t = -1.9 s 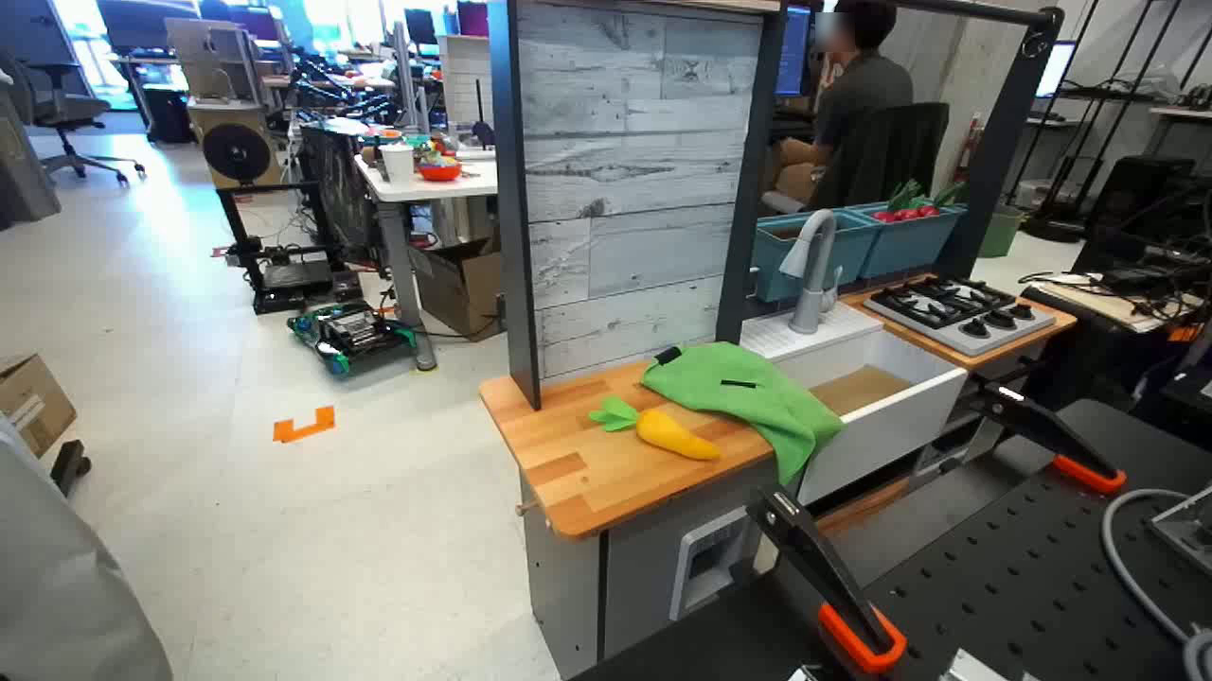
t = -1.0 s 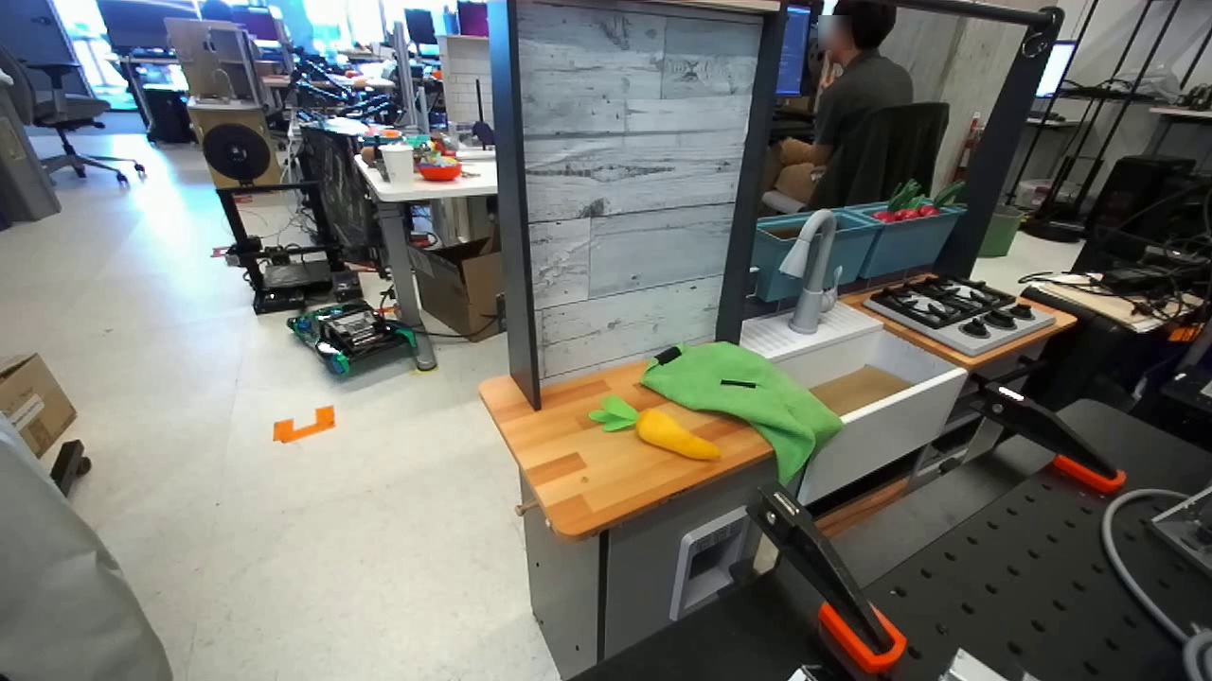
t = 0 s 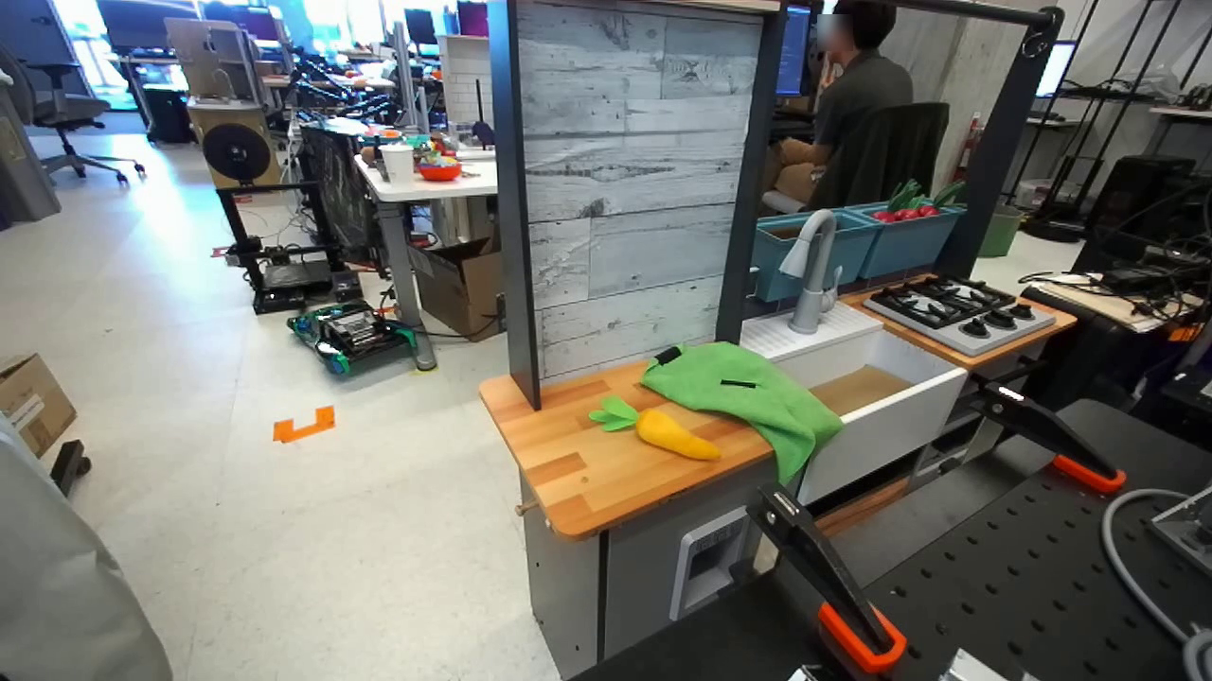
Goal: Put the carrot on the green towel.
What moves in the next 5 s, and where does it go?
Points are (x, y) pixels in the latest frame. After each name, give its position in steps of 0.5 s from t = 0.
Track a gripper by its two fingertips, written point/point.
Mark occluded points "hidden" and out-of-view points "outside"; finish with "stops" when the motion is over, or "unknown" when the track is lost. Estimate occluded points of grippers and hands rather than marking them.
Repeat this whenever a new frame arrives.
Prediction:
gripper: outside outside outside outside outside (940, 26)/(854, 19) (812, 142)/(733, 145) (731, 229)/(659, 237) (684, 302)/(616, 314) (680, 358)/(618, 373) (689, 397)/(629, 417)

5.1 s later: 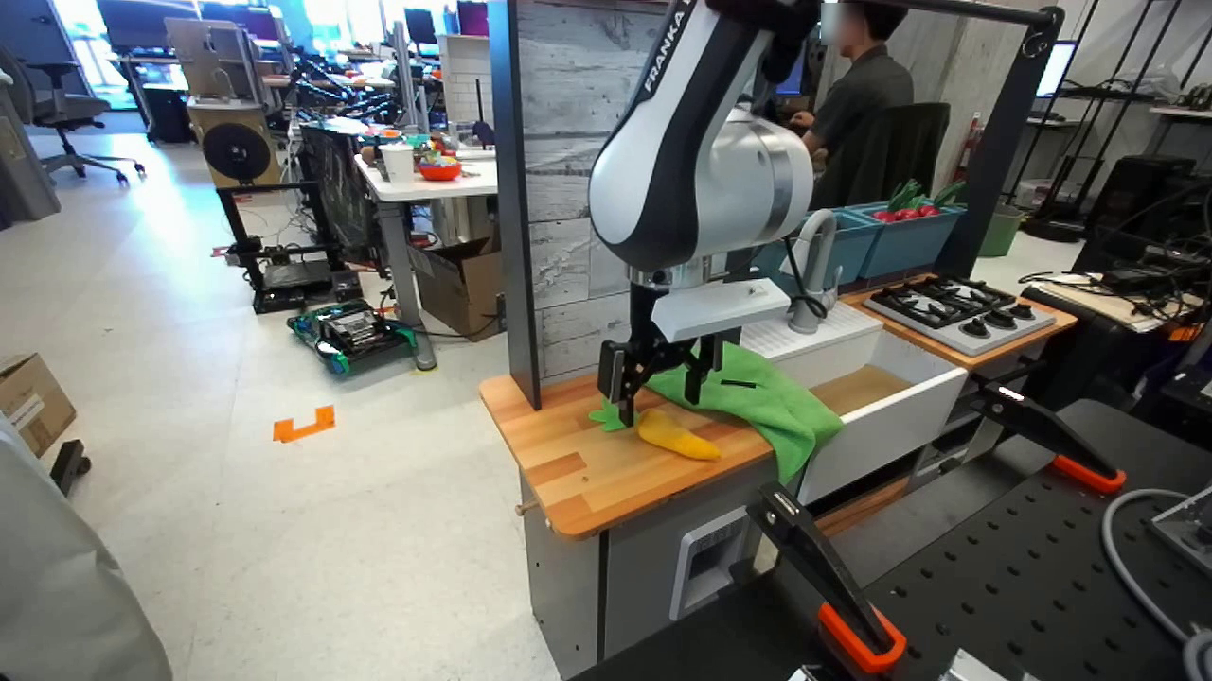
orange plush carrot: (661, 431) (661, 431) (661, 431) (678, 430) (685, 428) (684, 419) (690, 381) (725, 345) (756, 340) (784, 342) (795, 357)
gripper: (689, 400)/(630, 421) (699, 396)/(642, 422) (700, 390)/(648, 420) (685, 404)/(659, 421) (671, 411)/(668, 412) (668, 402)/(666, 403) (676, 359)/(673, 361) (712, 323)/(709, 324) (749, 319)/(746, 320) (779, 324)/(777, 325) (797, 337)/(794, 337)

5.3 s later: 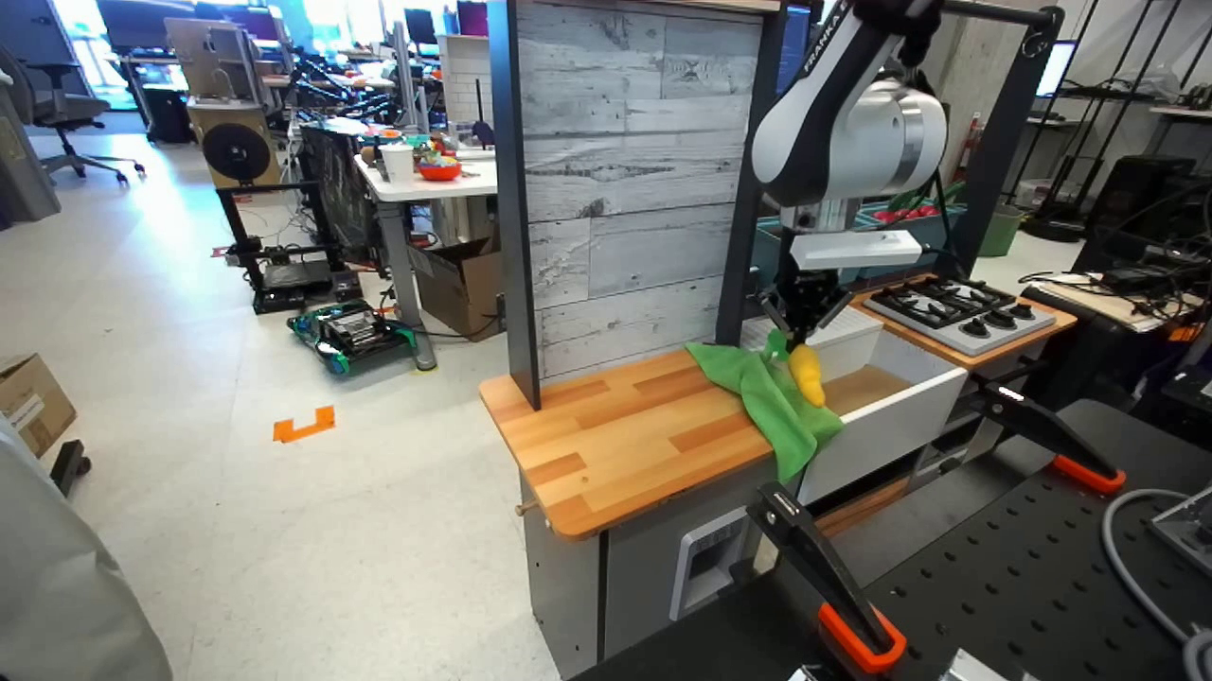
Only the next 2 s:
gripper: (797, 351)/(794, 351) (790, 374)/(787, 374) (800, 369)/(767, 373) (807, 356)/(751, 360) (802, 332)/(745, 333)

